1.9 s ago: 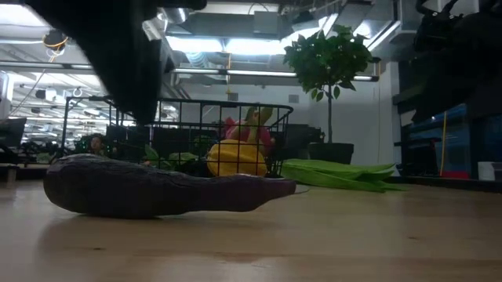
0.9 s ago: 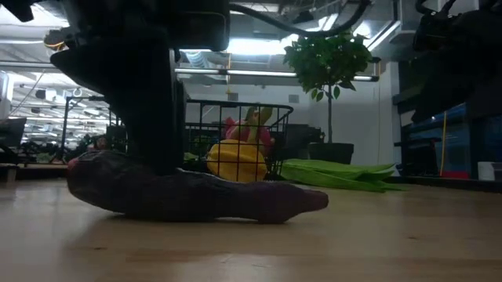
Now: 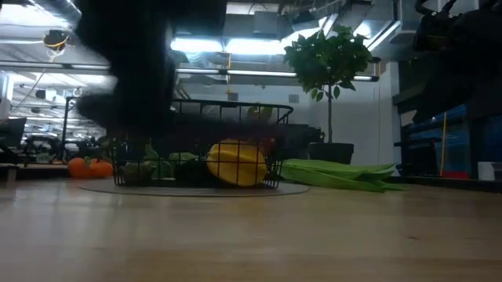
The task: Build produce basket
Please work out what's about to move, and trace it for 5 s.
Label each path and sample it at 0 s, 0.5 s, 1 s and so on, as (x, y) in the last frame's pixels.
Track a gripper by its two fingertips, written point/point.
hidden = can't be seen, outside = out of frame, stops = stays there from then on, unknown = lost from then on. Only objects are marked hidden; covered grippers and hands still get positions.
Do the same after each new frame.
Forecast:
purple eggplant: (187, 125) (202, 19) (185, 94) (171, 154) (171, 154) (171, 154) (171, 154) (172, 154) (173, 154) (181, 155) (185, 155)
black wire basket: (198, 143) (198, 143) (198, 143) (198, 143) (198, 143) (198, 143) (198, 143) (199, 143) (200, 143) (207, 144) (210, 144)
robot's left gripper: (163, 149)/(158, 147) (198, 30)/(198, 30) (187, 64)/(187, 68) (155, 62)/(162, 69) (113, 92)/(126, 100) (76, 122)/(91, 131) (74, 148)/(96, 156) (85, 159)/(104, 163) (86, 159)/(105, 163) (102, 144)/(121, 148) (107, 135)/(123, 140)
robot's right gripper: (415, 117)/(413, 125) (416, 117)/(413, 125) (424, 119)/(420, 128) (424, 119)/(420, 128) (424, 119)/(420, 128) (424, 119)/(420, 128) (424, 119)/(420, 128) (424, 119)/(420, 128) (425, 119)/(420, 128) (425, 120)/(419, 128) (437, 140)/(432, 147)

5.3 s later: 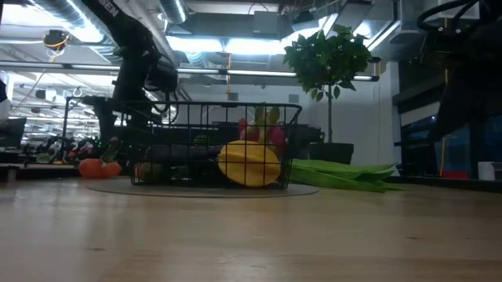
red tomato cluster: (100, 168) (100, 168) (100, 168) (100, 162) (172, 93) (209, 67) hidden hidden hidden hidden hidden
robot's left gripper: (108, 142)/(126, 147) (103, 155)/(120, 160) (105, 155)/(115, 159) (110, 152)/(111, 152) (167, 87)/(167, 87) (204, 52)/(205, 51) (189, 62)/(196, 60) (168, 102)/(176, 103) (150, 135)/(161, 136) (143, 150)/(155, 152) (144, 161)/(155, 162)

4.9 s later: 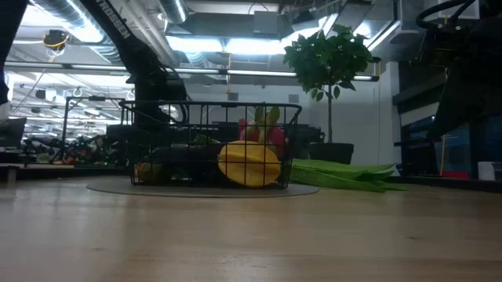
orange fruit cluster: (149, 169) (147, 169) (147, 148) (172, 114) (194, 96) (204, 136) stops
robot's left gripper: (144, 160)/(156, 161) (149, 161)/(150, 162) (149, 140)/(149, 140) (183, 81)/(183, 81) (195, 71)/(196, 69) (178, 68)/(178, 59) (71, 37)/(70, 18) outside outside outside outside
robot's right gripper: (433, 132)/(428, 141) (433, 132)/(428, 141) (433, 132)/(428, 141) (433, 132)/(428, 141) (432, 131)/(428, 141) (432, 131)/(428, 141) (428, 126)/(424, 138) (426, 124)/(422, 136) (426, 123)/(422, 136) stops

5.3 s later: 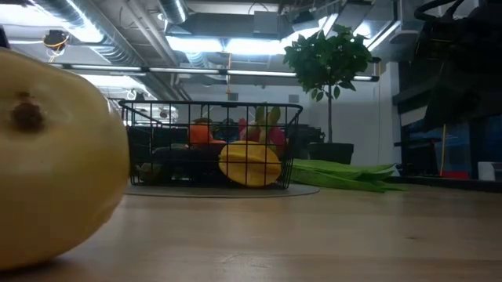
yellow pear: (35, 158) (130, 163) (199, 164) (188, 164) (205, 166) (189, 164) (204, 166) (212, 167) (281, 89) (247, 84) (184, 102)
robot's left gripper: outside (123, 123)/(118, 102) (151, 148)/(146, 140) (120, 183)/(120, 178) (147, 181)/(149, 178) (144, 198)/(149, 203) (146, 199)/(154, 202) (153, 200)/(154, 200) (234, 74)/(234, 74) (238, 28)/(238, 28) (179, 61)/(180, 61)

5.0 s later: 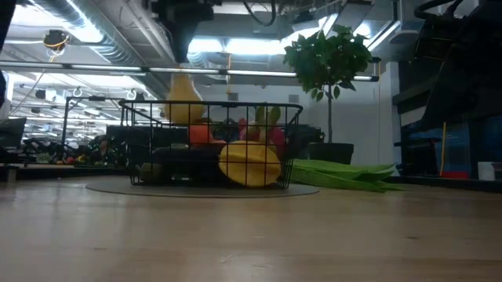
yellow pear: (184, 102) (156, 136) stops
corn in green husk: (333, 174) (333, 174) (333, 174) (333, 174) (333, 174) (329, 165) (319, 128) (302, 72) (259, 74) (242, 90) (234, 100)
robot's left gripper: (179, 61)/(180, 61) (172, 66)/(176, 69) (158, 56)/(161, 57) (154, 48)/(155, 49) (153, 45)/(154, 46) (139, 26)/(138, 26) (120, 9)/(117, 7) outside outside stops
robot's right gripper: (424, 120)/(418, 132) (423, 119)/(417, 132) (361, 95)/(368, 106) (338, 153)/(350, 156) (336, 180)/(347, 179) (338, 188)/(339, 188) (333, 133)/(333, 133) (307, 77)/(307, 77) (279, 78)/(279, 78) (256, 87)/(256, 88) (257, 93)/(260, 96)

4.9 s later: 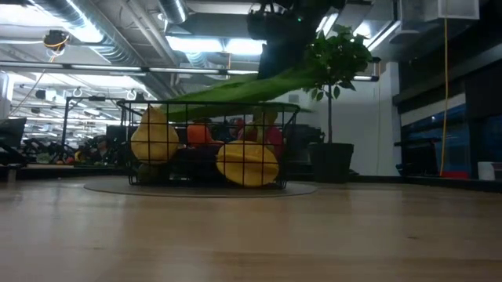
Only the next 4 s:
robot's left gripper: outside outside outside outside outside (107, 21)/(108, 9) (111, 62)/(117, 50) outside outside
robot's right gripper: (258, 93)/(259, 95) (277, 102)/(281, 107) (304, 42)/(307, 52) outside (389, 19)/(386, 33) (366, 16)/(358, 38) (360, 12)/(350, 36) (359, 13)/(348, 36) (365, 21)/(352, 43)

